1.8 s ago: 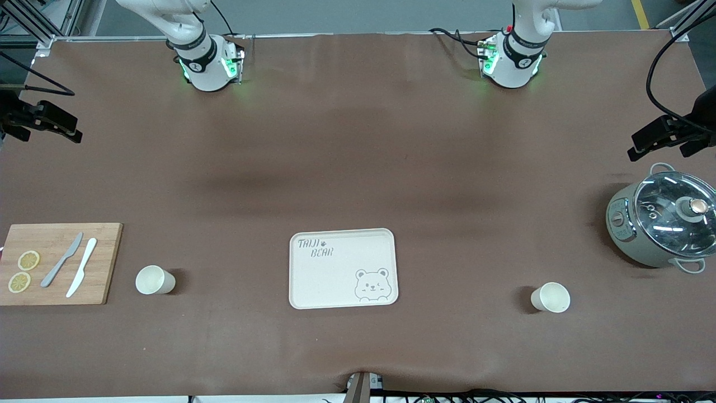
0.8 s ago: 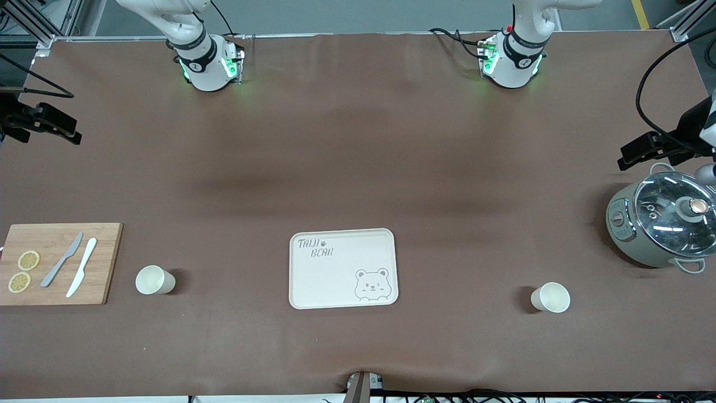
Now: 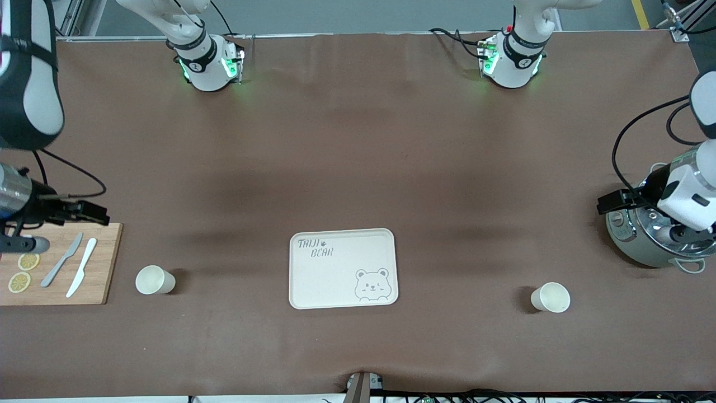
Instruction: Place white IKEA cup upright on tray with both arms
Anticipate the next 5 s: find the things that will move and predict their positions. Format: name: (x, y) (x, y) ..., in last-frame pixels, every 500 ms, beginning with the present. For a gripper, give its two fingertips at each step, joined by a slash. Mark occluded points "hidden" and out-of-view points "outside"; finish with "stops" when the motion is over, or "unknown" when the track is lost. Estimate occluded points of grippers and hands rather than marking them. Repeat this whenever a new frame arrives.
white cup: (550, 298) (550, 298) (550, 298) (550, 298) (550, 298) (552, 298) (555, 299) (557, 300) (551, 299) (519, 296) (478, 291)
robot's left gripper: (601, 210)/(642, 205) (588, 242)/(627, 237) (577, 274)/(613, 269) (564, 291)/(599, 287) (554, 300)/(586, 296) (550, 300)/(578, 296) (561, 299)/(566, 299) (566, 302)/(567, 302) (566, 300)/(568, 299) (528, 294)/(529, 293) (484, 288)/(485, 287)
robot's right gripper: (66, 220)/(107, 220) (80, 259)/(117, 261) (98, 274)/(132, 275) (106, 282)/(139, 284) (109, 288)/(141, 290) (115, 287)/(147, 288) (119, 284)/(149, 286) (120, 285)/(150, 286) (125, 285)/(149, 287) (136, 287)/(145, 287) (142, 288)/(144, 288)

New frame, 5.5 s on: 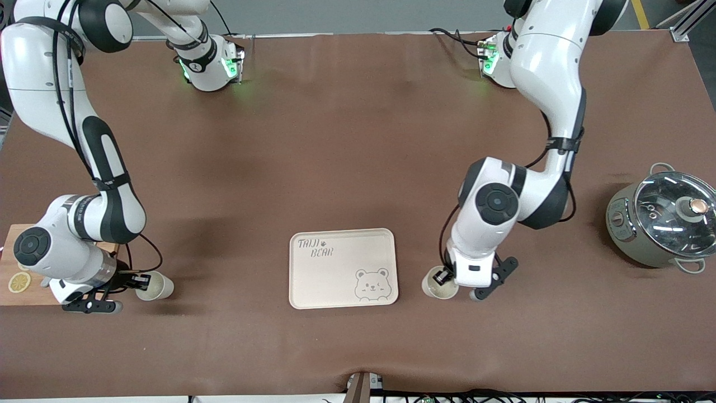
white cup: (153, 285) (170, 275) (198, 272) (242, 271) (276, 270) (292, 270) (295, 271) (298, 272) stops
white cup: (440, 283) (406, 269) (385, 262) (376, 256) stops
robot's left gripper: (445, 278)/(446, 277) (409, 264)/(410, 263) (390, 258)/(391, 257) (383, 253)/(384, 252) (379, 256)/(387, 250) (379, 272)/(403, 252) (405, 271)/(432, 249) (456, 263)/(487, 243) (506, 246)/(542, 230) (557, 226)/(596, 217) (592, 205)/(635, 202)
robot's right gripper: (143, 287)/(145, 287) (159, 274)/(160, 275) (188, 269)/(189, 269) (232, 265)/(233, 266) (269, 264)/(271, 265) (287, 266)/(288, 266) (288, 266)/(289, 267) (291, 268)/(292, 269) (290, 267)/(297, 270) (271, 265)/(297, 278) (249, 240)/(281, 253)

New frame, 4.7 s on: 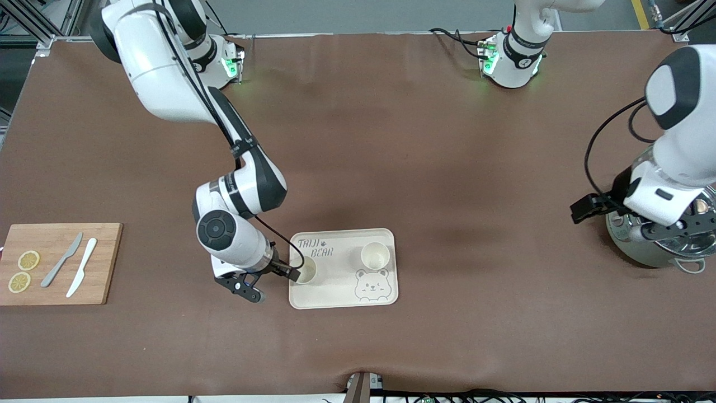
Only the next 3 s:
robot's left gripper: (576, 220)/(616, 212) (602, 197)/(646, 195) (623, 186)/(671, 183) (634, 183)/(683, 180) (632, 186)/(679, 183) (630, 187)/(678, 184) (635, 181)/(683, 179)
robot's right gripper: (265, 261)/(293, 275) (235, 215)/(269, 228) (170, 133)/(211, 139) (40, 113)/(84, 114) (23, 121)/(69, 122) stops

